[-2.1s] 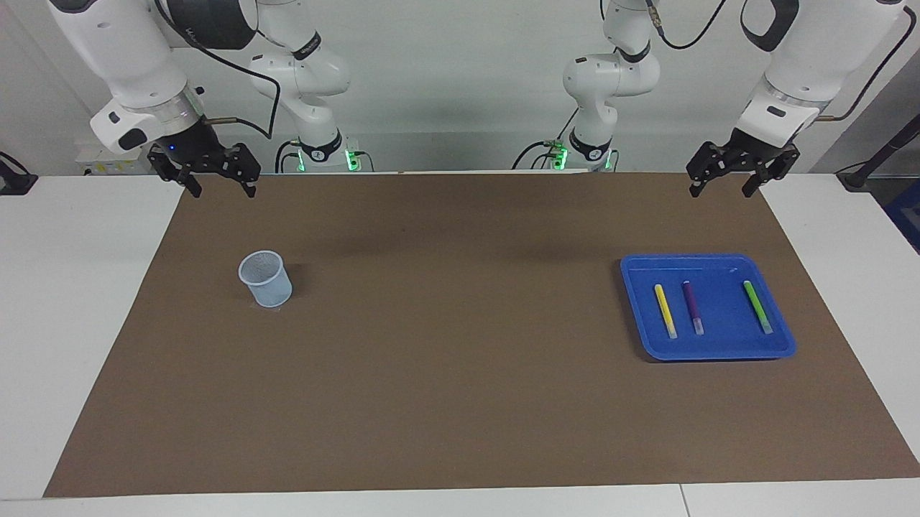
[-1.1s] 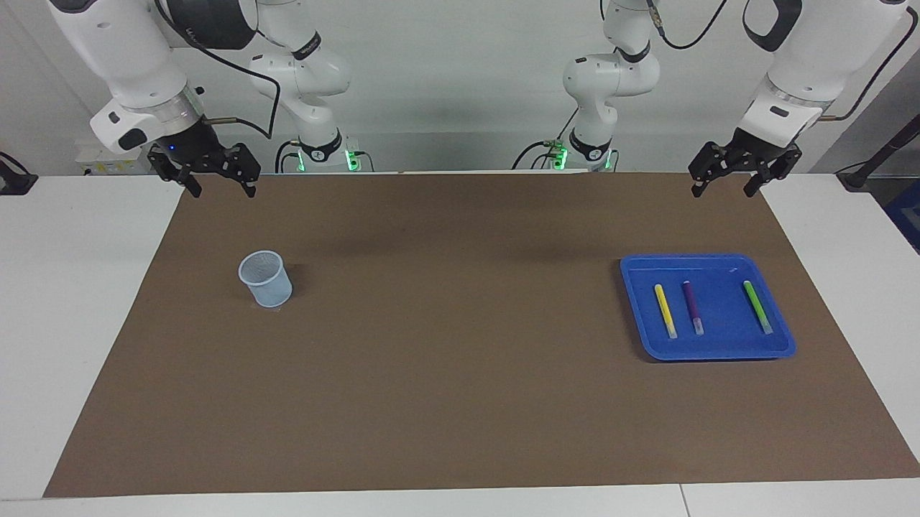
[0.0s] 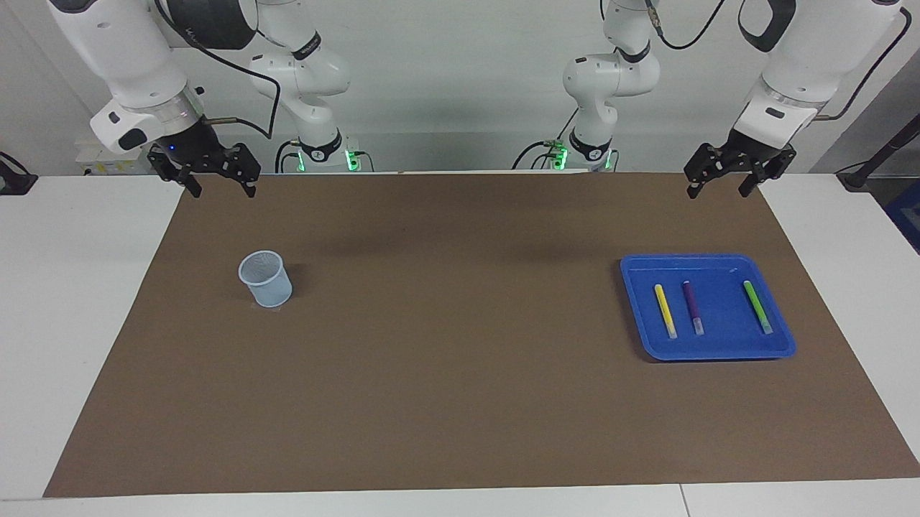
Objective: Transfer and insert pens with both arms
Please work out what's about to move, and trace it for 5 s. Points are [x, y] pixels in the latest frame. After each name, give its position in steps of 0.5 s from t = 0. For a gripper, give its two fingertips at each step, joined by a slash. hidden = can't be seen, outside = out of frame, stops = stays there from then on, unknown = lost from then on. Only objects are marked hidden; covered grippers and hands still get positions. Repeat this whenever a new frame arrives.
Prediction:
robot's left gripper: [695, 194]/[743, 192] [695, 196]/[742, 192] [686, 209]/[731, 205] [677, 216]/[721, 212] [668, 229]/[711, 225] [660, 253]/[700, 249] [656, 274]/[695, 270] [647, 299]/[685, 295] [651, 310]/[688, 306] [651, 318]/[684, 315] [660, 320]/[671, 319]
robot's right gripper: [201, 194]/[251, 194] [201, 194]/[251, 194] [201, 194]/[251, 194] [201, 194]/[251, 194] [201, 194]/[251, 194] [201, 194]/[251, 194] [201, 194]/[251, 194] [201, 194]/[251, 194] [207, 194]/[258, 193] [233, 200]/[284, 197] [257, 208]/[303, 205]

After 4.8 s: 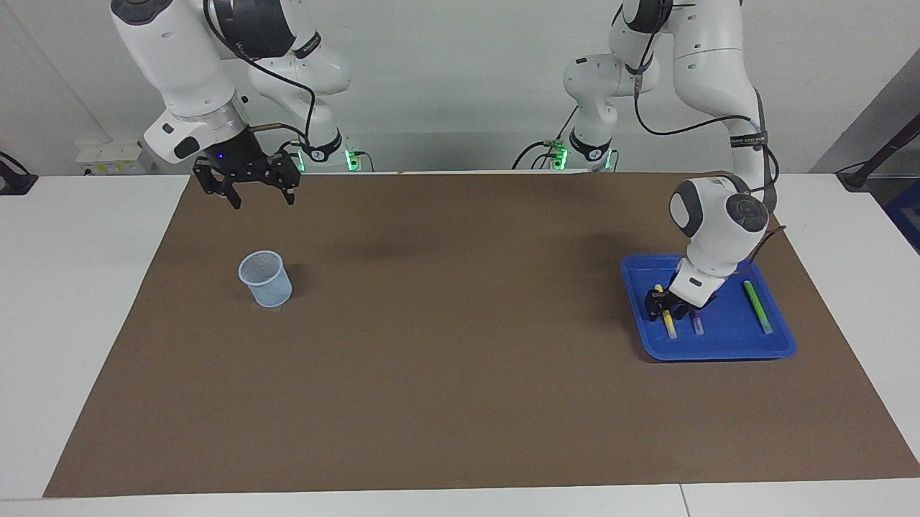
yellow pen: [666, 312] [663, 311] [666, 302] [650, 279] [622, 261] [589, 244] [561, 225] [557, 217] stops
robot's left gripper: [654, 319]/[679, 317] [662, 320]/[669, 319] [666, 311]/[673, 310] [662, 292]/[668, 290] [627, 270]/[631, 266] [593, 255]/[593, 249] [565, 236]/[565, 230] [562, 227]/[561, 221] stops
robot's right gripper: [240, 206]/[290, 202] [282, 206]/[324, 205] [325, 199]/[363, 200] [377, 210]/[408, 212] [403, 209]/[429, 213] [460, 206]/[490, 207] [508, 211]/[540, 207] [516, 213]/[549, 209] [532, 205]/[560, 199] [535, 206]/[557, 203] [538, 208]/[553, 206]

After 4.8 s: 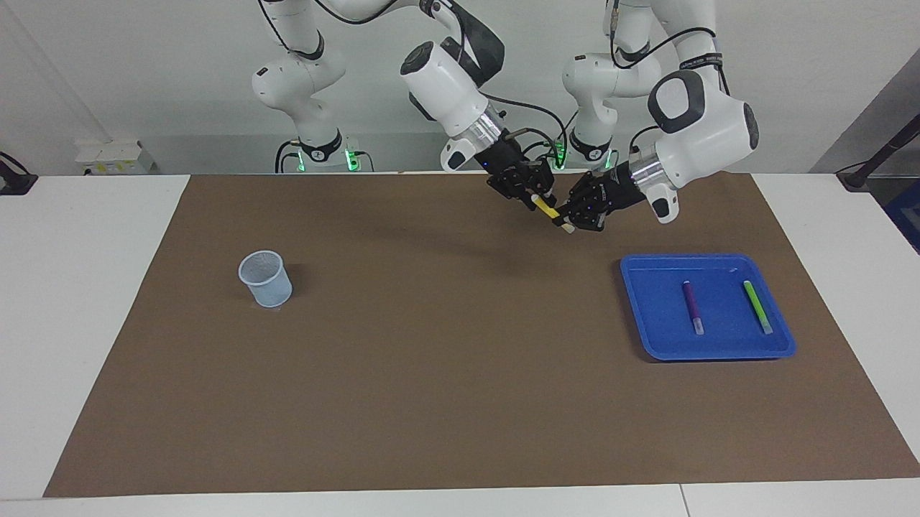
yellow pen: [553, 214] [552, 213] [552, 211] [550, 211] [507, 213] [426, 206] [330, 189] [274, 207] [258, 243] [262, 263] [272, 278]
robot's left gripper: [556, 224]/[556, 218] [557, 223]/[556, 217] [556, 222]/[555, 216] [555, 227]/[554, 207] [559, 227]/[563, 199] [581, 222]/[603, 209] [629, 218]/[662, 217] [672, 215]/[714, 221] [688, 225]/[732, 230] [695, 250]/[736, 253] [694, 272]/[734, 276]
robot's right gripper: [536, 208]/[554, 205] [539, 208]/[552, 206] [542, 208]/[549, 207] [542, 208]/[549, 207] [509, 218]/[516, 217] [428, 212]/[436, 211] [324, 188]/[332, 186] [257, 217]/[266, 213] [256, 244]/[265, 240] [253, 253]/[262, 249] [257, 262]/[269, 255]

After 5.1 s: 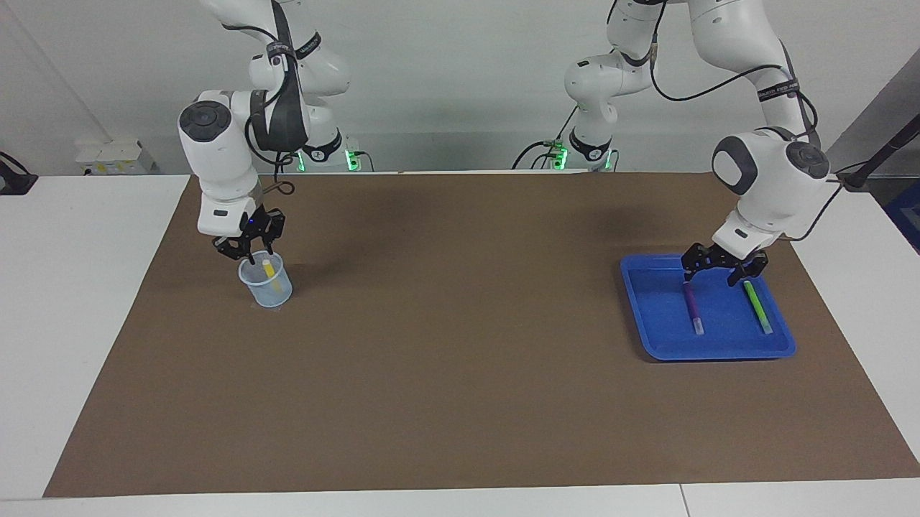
purple pen: [693, 307] [693, 307] [693, 307] [692, 307] [690, 305] [692, 298] [678, 282] [640, 264] [590, 250] [553, 233] [530, 217]
robot's left gripper: [690, 279]/[731, 283] [682, 292]/[722, 296] [676, 302]/[715, 307] [681, 310]/[705, 313] [689, 313]/[696, 314] [688, 307]/[695, 308] [679, 289]/[685, 288] [641, 270]/[644, 266] [592, 257]/[592, 251] [553, 241]/[553, 235] [530, 225]/[530, 219]
robot's right gripper: [253, 262]/[269, 254] [251, 250]/[271, 238] [273, 229]/[294, 216] [327, 213]/[350, 203] [371, 209]/[395, 202] [381, 217]/[412, 208] [396, 216]/[423, 210] [413, 212]/[440, 206] [434, 206]/[460, 201] [467, 196]/[495, 188] [496, 211]/[523, 204]

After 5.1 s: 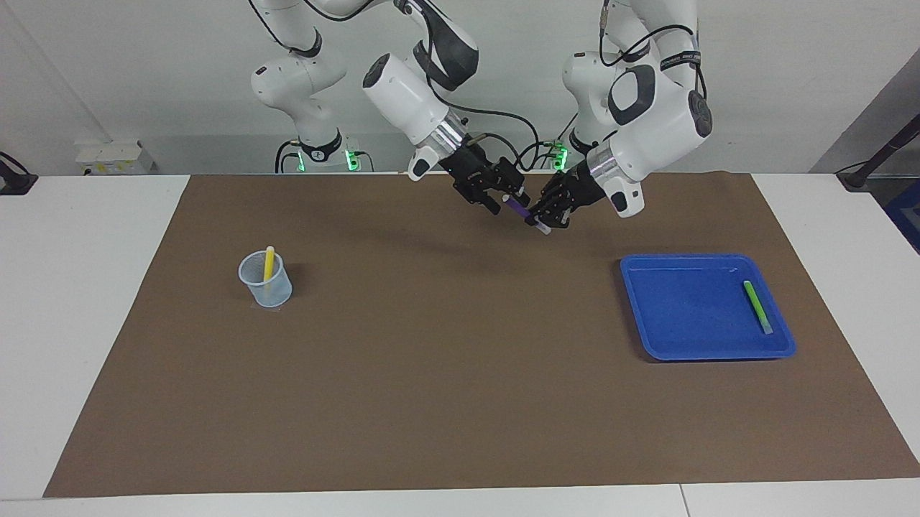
purple pen: [528, 215] [526, 211] [526, 210] [526, 210] [528, 210] [522, 209] [504, 208] [461, 206] [387, 212] [306, 231] [269, 253]
robot's left gripper: [529, 224]/[530, 218] [528, 218]/[529, 212] [528, 218]/[528, 212] [529, 217]/[529, 212] [530, 217]/[530, 211] [528, 217]/[528, 210] [524, 222]/[527, 196] [557, 227]/[568, 209] [633, 227]/[653, 221] [681, 233]/[708, 233] [706, 260]/[733, 260]
robot's right gripper: [499, 212]/[526, 205] [509, 213]/[530, 208] [513, 211]/[533, 206] [518, 212]/[528, 209] [520, 212]/[525, 210] [519, 212]/[525, 210] [513, 208]/[519, 207] [469, 215]/[476, 213] [382, 210]/[389, 207] [290, 234]/[296, 229] [272, 258]/[278, 253]

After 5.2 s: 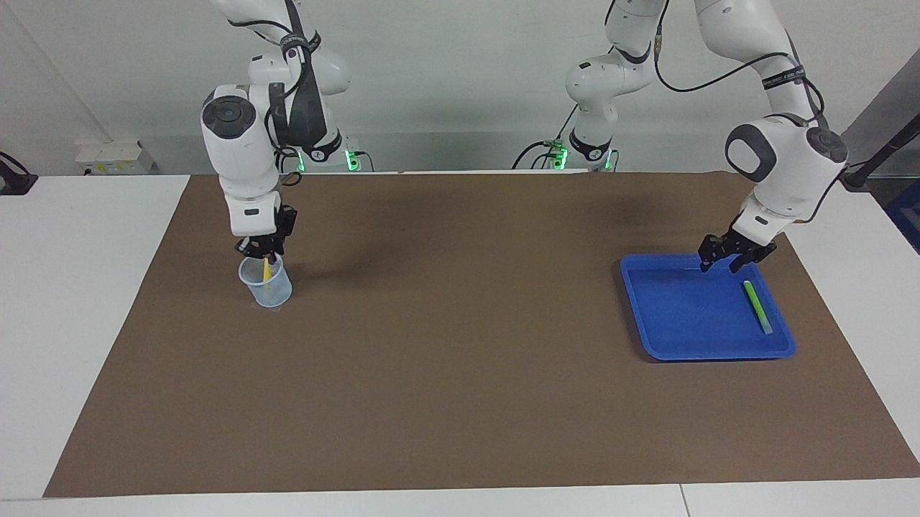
green pen: [758, 307] [758, 307] [758, 307] [758, 307] [758, 307] [758, 307] [756, 308] [752, 309] [746, 309] [742, 310] [736, 312]
robot's left gripper: [706, 269]/[733, 269] [716, 282]/[744, 284] [733, 291]/[762, 294] [733, 298]/[766, 301] [735, 304]/[766, 306] [733, 304]/[766, 306] [731, 303]/[763, 305] [722, 307]/[756, 306] [727, 309]/[751, 308] [738, 310]/[747, 310] [726, 309]/[733, 308]
robot's right gripper: [273, 259]/[279, 254] [272, 268]/[277, 263] [274, 269]/[279, 265] [264, 272]/[284, 255] [264, 248]/[286, 230] [328, 231]/[347, 218] [414, 217]/[434, 210] [460, 216]/[482, 213] [492, 222]/[512, 219] [505, 222]/[526, 219] [513, 220]/[535, 217]

